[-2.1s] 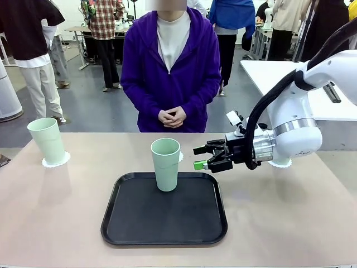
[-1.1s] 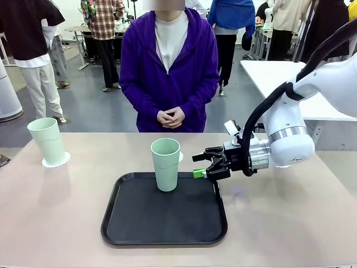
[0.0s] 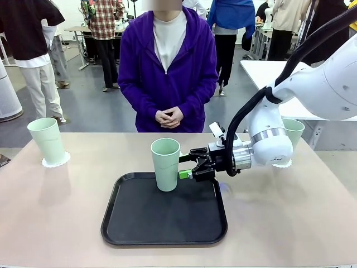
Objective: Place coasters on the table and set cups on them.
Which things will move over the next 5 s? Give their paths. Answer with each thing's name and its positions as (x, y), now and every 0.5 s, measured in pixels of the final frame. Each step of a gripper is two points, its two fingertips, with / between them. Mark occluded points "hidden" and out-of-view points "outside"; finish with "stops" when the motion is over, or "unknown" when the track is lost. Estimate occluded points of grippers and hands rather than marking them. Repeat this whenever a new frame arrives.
light green cup: (166, 164) (165, 164) (164, 165) (163, 164) (163, 164) (163, 163) (165, 138) (168, 114) (169, 113) (175, 113) (172, 109)
robot's right gripper: (178, 161)/(180, 175) (173, 168)/(175, 182) (170, 170)/(172, 184) (165, 170)/(166, 185) (160, 170)/(161, 184) (155, 175)/(155, 180) (158, 151)/(159, 163) (162, 123)/(161, 133) (164, 123)/(163, 133) (171, 121)/(169, 129) (169, 117)/(167, 125)

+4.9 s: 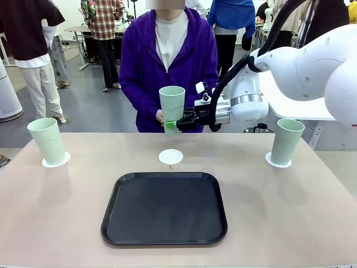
light green cup: (172, 109) (173, 109) (172, 119) (172, 128) (171, 135) (170, 137) stops
robot's right gripper: (169, 117)/(166, 125) (169, 117)/(167, 125) (169, 126)/(167, 134) (167, 135)/(167, 144) (165, 141)/(165, 150) (164, 144)/(165, 153) (165, 143)/(166, 154) (165, 143)/(166, 153) (166, 144)/(167, 154) (171, 141)/(172, 151) (177, 143)/(179, 153)

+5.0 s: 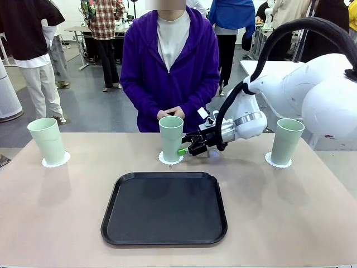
robot's right gripper: (177, 143)/(179, 153) (194, 139)/(193, 149) (213, 133)/(206, 141) (217, 123)/(201, 131) (217, 122)/(199, 130) (216, 121)/(198, 129) (216, 121)/(199, 129) (227, 118)/(206, 123) (300, 129)/(274, 126) (322, 133)/(294, 129) (318, 135)/(293, 126)

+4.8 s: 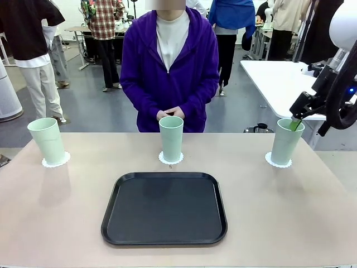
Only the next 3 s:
robot's right gripper: (321, 133)/(294, 129) (330, 139)/(315, 118) (341, 136)/(347, 107) (352, 144)/outside stops

